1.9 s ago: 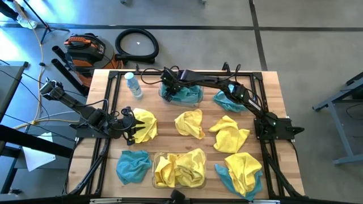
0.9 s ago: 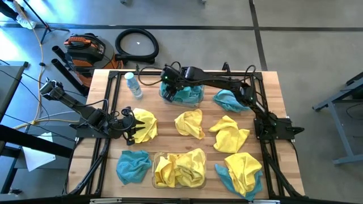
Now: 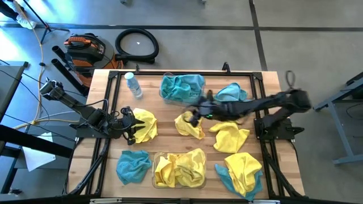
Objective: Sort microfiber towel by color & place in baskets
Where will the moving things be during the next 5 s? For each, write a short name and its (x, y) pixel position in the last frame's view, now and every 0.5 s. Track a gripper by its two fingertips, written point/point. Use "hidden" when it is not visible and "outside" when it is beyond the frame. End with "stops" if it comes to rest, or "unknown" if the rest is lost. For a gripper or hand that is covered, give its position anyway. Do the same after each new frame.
yellow microfiber towel: (230, 135) (230, 135) (230, 135) (230, 135) (228, 135) (216, 129) (202, 136) (185, 151) (168, 166) (170, 168) (171, 169)
robot's left gripper: (145, 123)/(145, 126) (146, 122)/(147, 125) (153, 125)/(153, 128) (154, 126)/(154, 129) stops
robot's right gripper: (187, 109)/(190, 105) (211, 120)/(213, 117) (226, 132)/(229, 130) (230, 135)/(234, 133) (226, 138)/(229, 136) (222, 133)/(222, 133) (207, 136)/(207, 136) (185, 162)/(185, 161) (171, 170)/(171, 170) (173, 170)/(173, 170) (171, 172)/(171, 167)

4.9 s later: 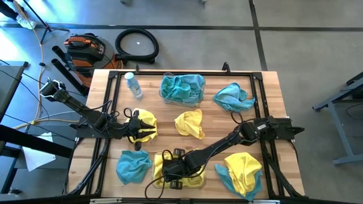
teal microfiber towel: (133, 166) (133, 166) (133, 166) (133, 166) (133, 166) (133, 166) (134, 166) (136, 160) (147, 132) (178, 100) (194, 86)
robot's left gripper: (155, 128)/(155, 132) (155, 132)/(155, 135) (155, 132)/(155, 135) (157, 130)/(157, 132) (146, 152)/(146, 152) (137, 162)/(137, 163) (134, 163)/(136, 168) (132, 161)/(132, 161) (142, 133)/(142, 133) (173, 103)/(173, 103) (192, 82)/(192, 82)
robot's right gripper: (172, 173)/(172, 168) (181, 162)/(182, 157) (212, 146)/(214, 143) (217, 141)/(217, 140) stops

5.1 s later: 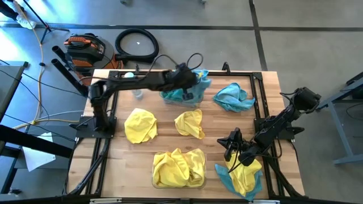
robot's left gripper: (193, 81)/(193, 81) (188, 90)/(188, 90) (189, 88)/(189, 90) (187, 84)/(188, 87) (185, 91)/(186, 94) (164, 116)/(165, 120) (145, 133)/(146, 137) stops
robot's right gripper: (217, 141)/(217, 140) (217, 142)/(218, 141) (217, 142)/(218, 141) (217, 142)/(218, 141) (218, 142)/(218, 141) (218, 144)/(218, 143) (217, 146)/(217, 146) (225, 154)/(225, 154) (247, 164)/(247, 164) (248, 165)/(252, 164) (242, 169)/(247, 167)

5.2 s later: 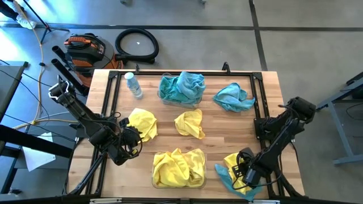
yellow microfiber towel: (242, 172) (240, 164) (229, 152) (197, 153) (181, 162) (181, 168) (179, 169) stops
robot's right gripper: (243, 168)/(245, 167) (245, 161)/(245, 161) (236, 151)/(236, 151) (207, 153)/(207, 153) (186, 160)/(186, 160) (181, 165)/(181, 165) (179, 168)/(180, 165) (182, 164)/(183, 159) (197, 156)/(199, 151) (216, 148)/(218, 143) (215, 143)/(215, 139)

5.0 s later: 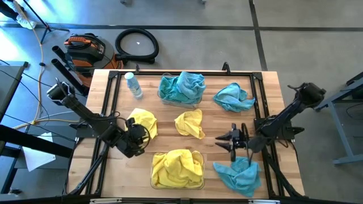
yellow microfiber towel: (141, 126) (141, 126) (144, 127) (147, 128) (150, 129) (167, 147) (176, 161) (176, 168) stops
robot's left gripper: (146, 133)/(148, 137) (144, 122)/(146, 125) (142, 121)/(144, 124) (144, 126)/(145, 126) (150, 126)/(150, 126) (162, 143)/(162, 143) (172, 165)/(172, 165) (175, 168)/(175, 168) (178, 169)/(178, 170) (178, 164)/(178, 168) (162, 144)/(162, 148)

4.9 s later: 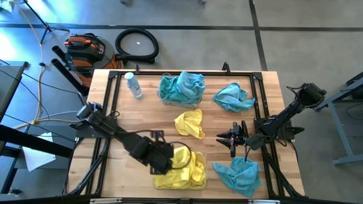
teal microfiber towel: (233, 98) (233, 98) (233, 98) (233, 98) (233, 98) (233, 98) (233, 98) (218, 94) (193, 89) (173, 86) (175, 88)
robot's left gripper: (165, 148)/(165, 152) (147, 132)/(148, 135) (147, 125)/(147, 128) stops
robot's right gripper: (216, 140)/(217, 136) (216, 140)/(217, 136) (212, 126)/(213, 122) (216, 100)/(222, 97) (229, 92)/(236, 91) (231, 104)/(238, 102) (233, 100)/(234, 100) (227, 81)/(227, 81) (194, 62)/(194, 62) (179, 71)/(179, 71) (174, 87)/(174, 87)

